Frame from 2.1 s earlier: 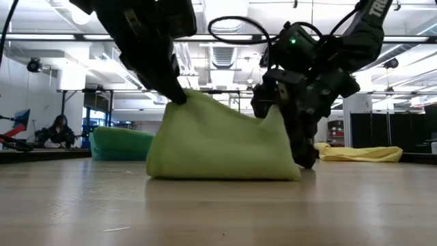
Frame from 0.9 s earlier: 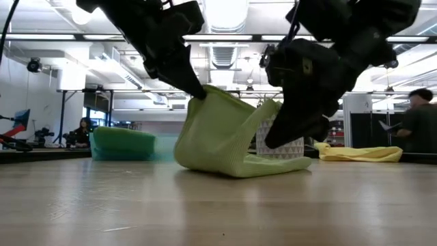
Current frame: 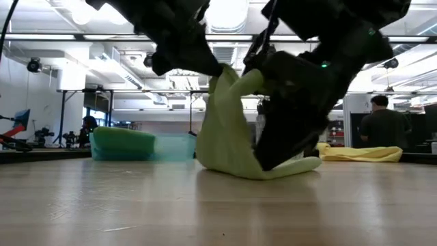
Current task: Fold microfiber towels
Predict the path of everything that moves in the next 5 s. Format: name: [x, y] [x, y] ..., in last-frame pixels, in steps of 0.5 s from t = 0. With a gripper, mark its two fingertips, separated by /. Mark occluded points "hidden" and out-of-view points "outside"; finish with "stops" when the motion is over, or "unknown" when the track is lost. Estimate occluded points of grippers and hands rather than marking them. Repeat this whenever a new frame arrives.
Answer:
light green microfiber towel: [243, 133] [258, 123] [258, 135] [258, 146] [263, 152] [268, 156] [278, 162] [288, 166] [294, 166] [299, 167] [284, 168]
robot's left gripper: [221, 75]/[221, 75] [235, 62]/[235, 62] [242, 54]/[242, 54] [258, 105]/[258, 105] [263, 127]/[263, 127] [259, 142]/[259, 142] [253, 172]/[253, 172] [229, 205]/[229, 205] [214, 195]/[214, 195] [222, 186]/[222, 186] [224, 168]/[224, 168]
robot's right gripper: [250, 176]/[251, 177] [293, 125]/[293, 127] [325, 98]/[325, 104] [333, 69]/[333, 75] [342, 62]/[341, 69] [342, 62]/[342, 68] [343, 56]/[343, 63] [369, 39]/[366, 47] [360, 129]/[357, 133] [323, 166]/[323, 168] [345, 83]/[342, 89]

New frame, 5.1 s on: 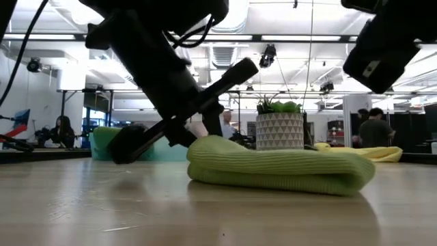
light green microfiber towel: [280, 168] [273, 165] [272, 166] [272, 166] [281, 167] [311, 169] [300, 169] [300, 169] [300, 169] [300, 168] [300, 161]
robot's left gripper: [226, 164]/[226, 164] [221, 152]/[236, 144] [201, 140]/[209, 141] [203, 154]/[198, 157] [207, 187]/[207, 187] [211, 182]/[216, 175] [207, 173]/[212, 165] [206, 173]/[210, 166] [213, 166]/[218, 157] stops
robot's right gripper: [353, 54]/[349, 62] [375, 31]/[365, 52] outside/[343, 9] outside outside [283, 14]/[288, 28] outside/[267, 47] [242, 101]/[252, 102] [248, 150]/[254, 144] [261, 168]/[262, 167] [269, 127]/[269, 127]

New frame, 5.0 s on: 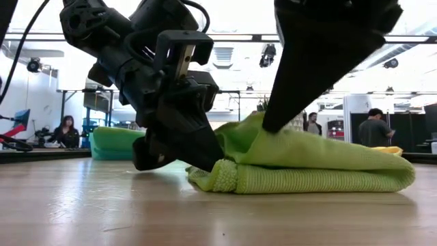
light green microfiber towel: [300, 161] [300, 155] [303, 147] [309, 141] [311, 138] [310, 136] [303, 137] [285, 134] [252, 123] [242, 123] [244, 127]
robot's left gripper: [213, 166]/[217, 158] [211, 166]/[212, 159] [220, 146]/[220, 145] [252, 81]/[252, 81] [263, 78]/[261, 62] [268, 105]/[264, 93] [258, 119]/[261, 112] [208, 75]/[208, 75] [208, 51]/[208, 51] [209, 69]/[208, 63] [234, 88]/[236, 69]
robot's right gripper: [269, 127]/[269, 127] [275, 106]/[275, 106] [299, 85]/[299, 85] [324, 68]/[324, 68] [335, 71]/[335, 71] [331, 63]/[331, 63] [330, 65]/[330, 65] [304, 69]/[304, 69] [281, 48]/[281, 48] [281, 61]/[281, 61] [277, 67]/[277, 67]

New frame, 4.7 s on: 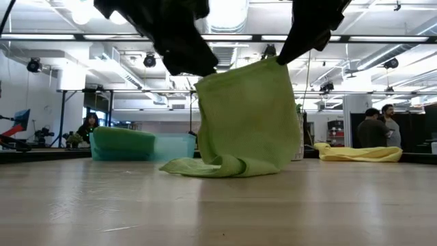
light green microfiber towel: [244, 125] [244, 128] [244, 130] [241, 128] [228, 106] [224, 68] [232, 92] [239, 115] [241, 135] [237, 141] [231, 147]
robot's left gripper: [216, 76]/[216, 65] [232, 94]/[233, 73] [223, 123]/[231, 108] [224, 95]/[225, 94] [205, 56]/[205, 56] [212, 9]/[212, 9] [211, 64]/[211, 64] [218, 70]/[218, 70] [196, 100]/[196, 100] [203, 106]/[203, 106] [210, 116]/[210, 116]
robot's right gripper: [280, 64]/[280, 64] [276, 70]/[276, 70] [274, 72]/[274, 72] [277, 77]/[277, 77] [260, 50]/[260, 50] [266, 10]/[266, 10] [318, 51]/[318, 51] [342, 70]/[342, 70] [299, 93]/[299, 93] [281, 109]/[281, 109] [280, 124]/[280, 124]

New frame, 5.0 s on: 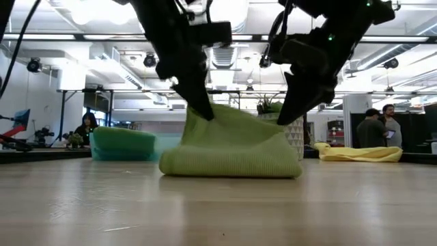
light green microfiber towel: [231, 147] [231, 155] [218, 161] [217, 161] [209, 162] [209, 162] [210, 163] [222, 163] [231, 163] [233, 163] [242, 154]
robot's left gripper: [210, 116]/[210, 116] [208, 139]/[208, 139] [188, 136]/[188, 140] [200, 156]/[201, 154] [196, 151]/[199, 149] [185, 146]/[187, 144] [144, 166]/[146, 164] [166, 170]/[167, 166] [170, 168]/[174, 163] [173, 164]/[176, 157] [171, 163]/[176, 154]
robot's right gripper: [280, 124]/[280, 124] [273, 137]/[273, 137] [258, 128]/[263, 130] [257, 126]/[255, 133] [253, 142]/[255, 149] [236, 156]/[242, 159] [238, 130]/[239, 138] [247, 147]/[242, 145] [270, 181]/[258, 170] [266, 182]/[259, 173] [266, 170]/[266, 169]

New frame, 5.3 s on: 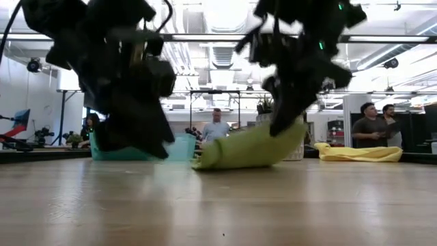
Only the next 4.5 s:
light green microfiber towel: [250, 146] [224, 119] [212, 101] [212, 101] [221, 110] [219, 110] [217, 106] [216, 104] [171, 113] [168, 59]
robot's left gripper: [164, 156]/[169, 143] [230, 41]/[235, 28] [220, 63]/[227, 50] [210, 70]/[222, 54] [213, 65]/[226, 52] [205, 82]/[216, 79] [201, 80]/[210, 76] [202, 77]/[202, 77] [168, 80]/[168, 80] [159, 33]/[159, 33]
robot's right gripper: [272, 136]/[272, 136] [253, 91]/[253, 91] [233, 58]/[233, 58] [230, 58]/[230, 58] [239, 74]/[239, 74] [238, 68]/[239, 68] [242, 64]/[242, 64] [242, 63]/[242, 64] [255, 33]/[253, 42] outside

